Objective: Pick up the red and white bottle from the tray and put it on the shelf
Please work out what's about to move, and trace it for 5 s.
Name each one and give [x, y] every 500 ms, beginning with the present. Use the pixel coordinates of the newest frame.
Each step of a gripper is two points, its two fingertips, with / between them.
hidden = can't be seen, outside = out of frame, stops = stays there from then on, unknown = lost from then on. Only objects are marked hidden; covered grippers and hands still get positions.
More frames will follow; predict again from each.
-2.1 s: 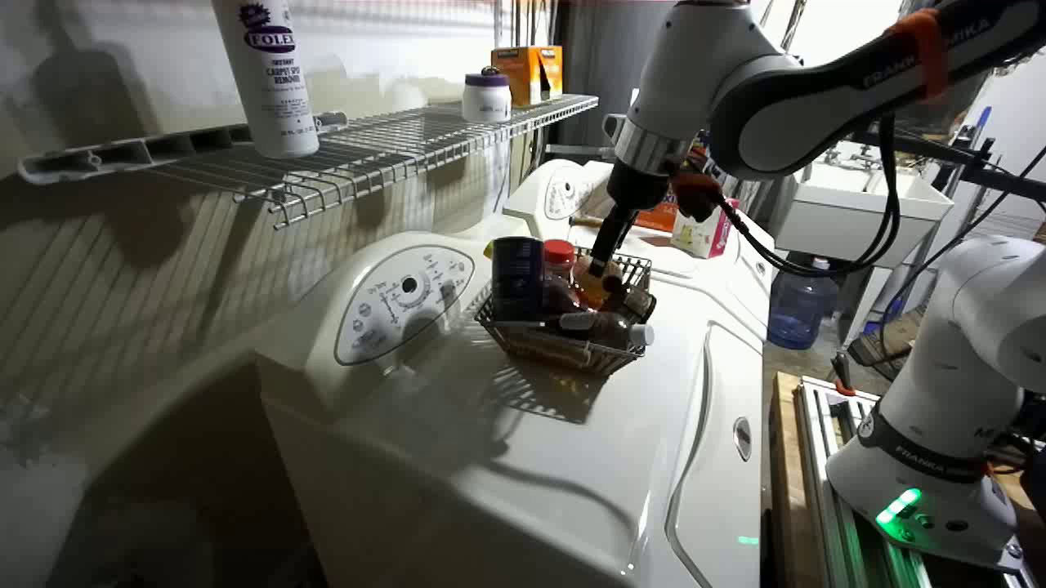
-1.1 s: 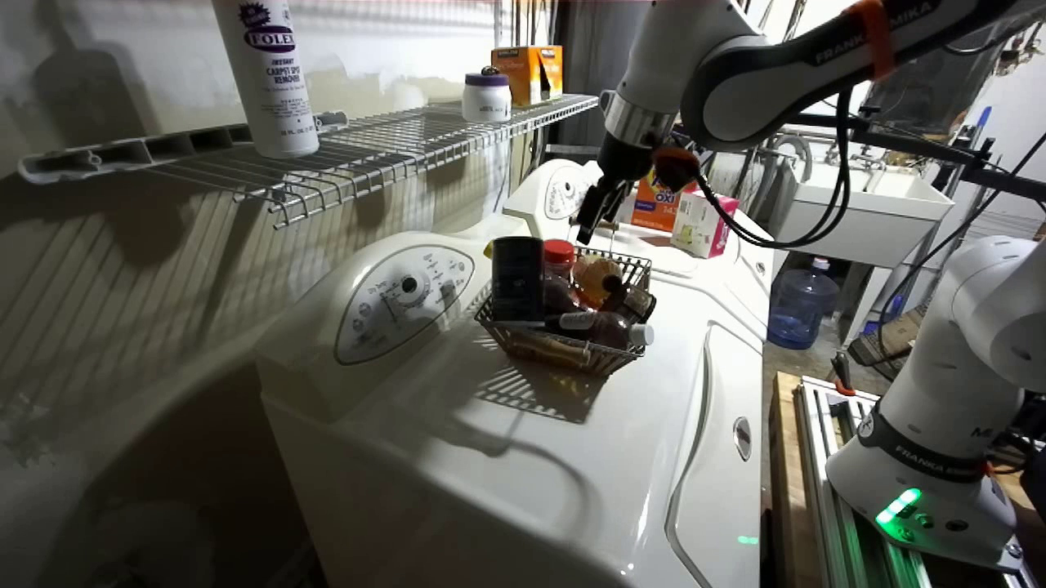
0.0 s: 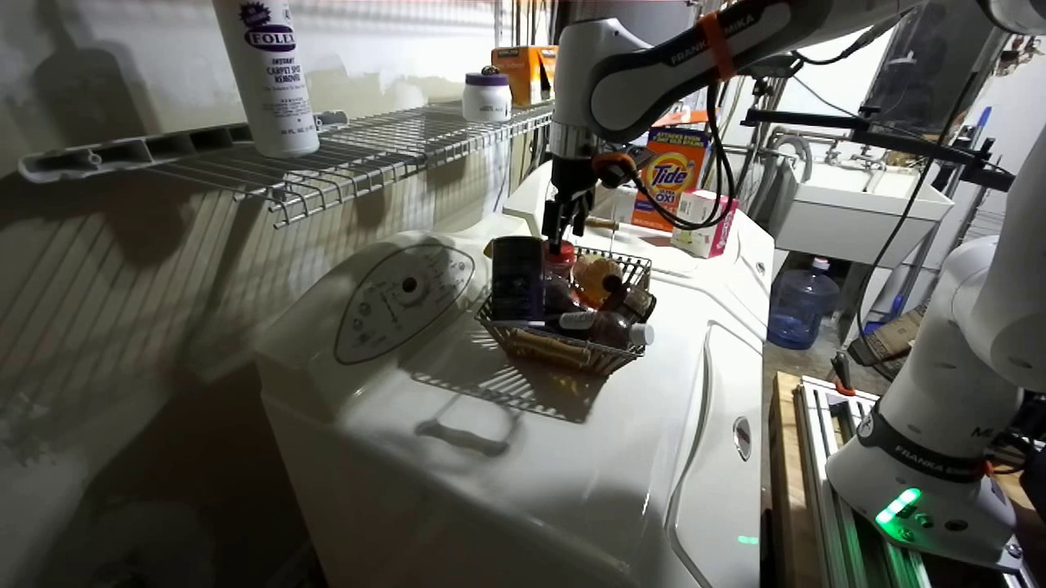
red and white bottle: [556, 279] [556, 279] [556, 279] [556, 278] [561, 258] [576, 217] [571, 190] [564, 165] [552, 137] [525, 73] [481, 69]
gripper: [577, 236]/[555, 254] [572, 241]/[550, 259] [571, 250]/[552, 265] [570, 251]/[553, 264] [574, 229]/[557, 242] [597, 194]/[580, 209] [592, 145]/[574, 158] [591, 142]/[573, 154] [578, 110]/[563, 126] [550, 39]/[538, 57] [488, 27]/[476, 46]

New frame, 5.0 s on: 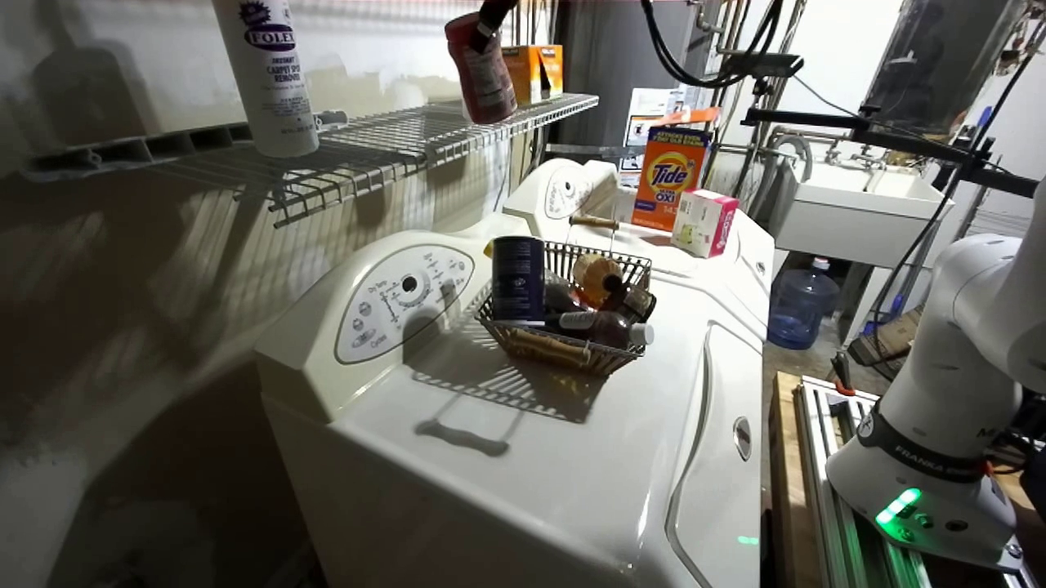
red and white bottle: [481, 69] [481, 149] [482, 230] [482, 294] stops
gripper: [488, 27]/[476, 46] [430, 41]/[414, 60] [392, 42]/[375, 59] [392, 15]/[368, 37] [449, 33]/[434, 51] [499, 87]/[495, 104] [492, 155]/[491, 177] [490, 170]/[489, 193] [448, 209]/[442, 236] [457, 229]/[451, 256] [469, 242]/[462, 270]

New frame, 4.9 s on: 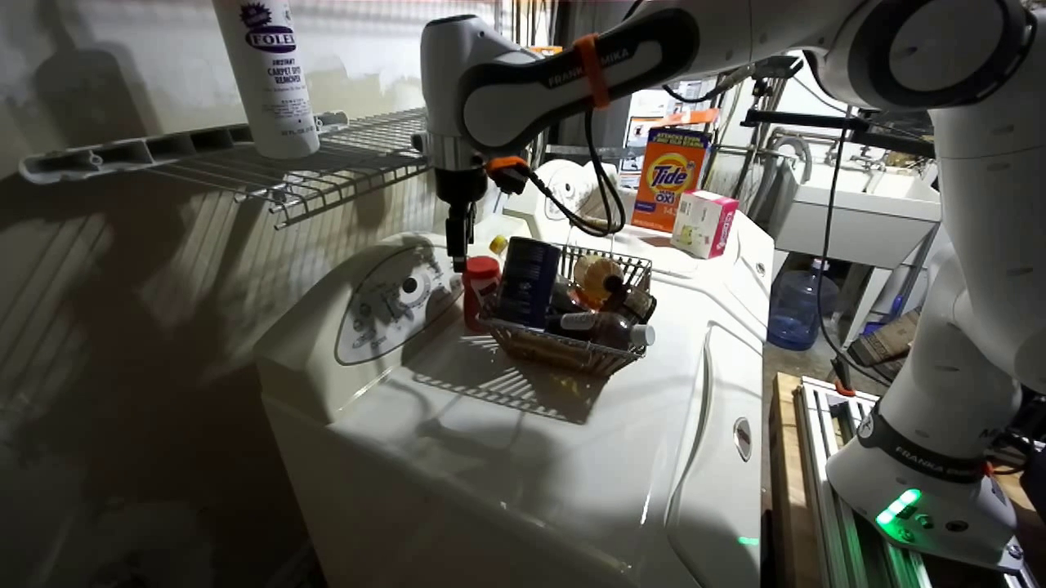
gripper: [468, 242]/[461, 270] [474, 243]/[464, 270] [480, 237]/[464, 263] [495, 243]/[478, 271] [486, 247]/[469, 274] [504, 249]/[487, 276] [512, 260]/[496, 289] [503, 263]/[487, 292] [497, 266]/[480, 294] [489, 273]/[475, 295] [490, 272]/[476, 294]

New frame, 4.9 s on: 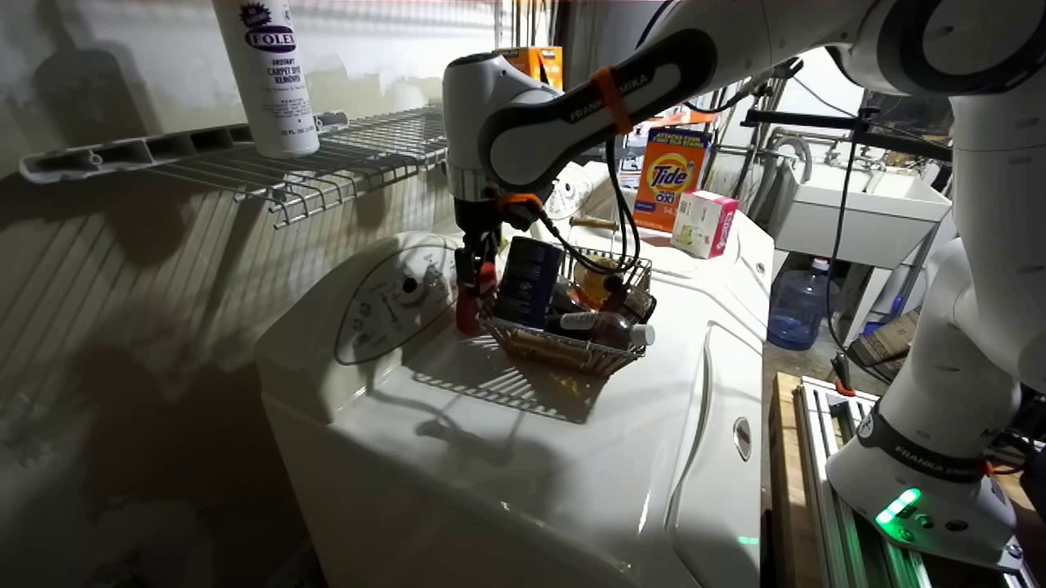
red and white bottle: [476, 297] [485, 294] [485, 279] [490, 252] [500, 211] [503, 159] [485, 135] [465, 113] [447, 95] [440, 96] [430, 102]
gripper: [489, 272]/[474, 294] [497, 271]/[482, 293] [500, 253]/[484, 275] [505, 224]/[488, 245] [517, 181]/[502, 203] [524, 130]/[510, 152] [498, 62]/[480, 79] [471, 66]/[452, 82] [471, 65]/[452, 81] [463, 65]/[446, 82] [448, 73]/[434, 91]

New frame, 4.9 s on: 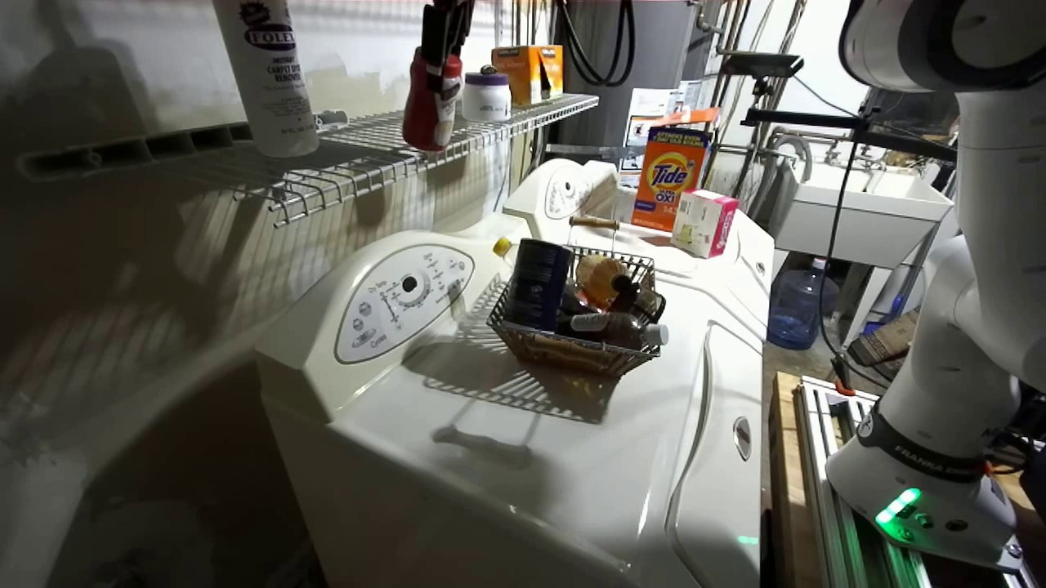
gripper: [451, 71]/[436, 89] [438, 73]/[424, 91] [432, 71]/[415, 92] [433, 82]/[413, 105] [430, 83]/[415, 101] [432, 84]/[416, 102] [428, 70]/[402, 88] [416, 58]/[382, 65] [415, 39]/[378, 42] [415, 36]/[376, 39] [402, 41]/[364, 44]

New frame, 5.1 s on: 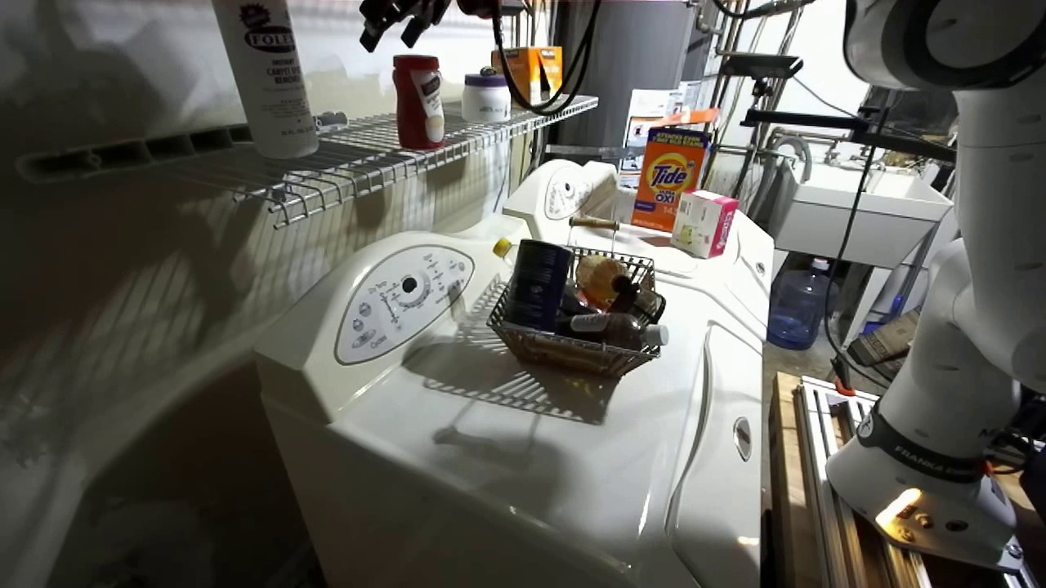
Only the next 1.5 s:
gripper: [405, 40]/[367, 44] [435, 38]/[400, 46] [486, 48]/[457, 59] [530, 68]/[507, 83]

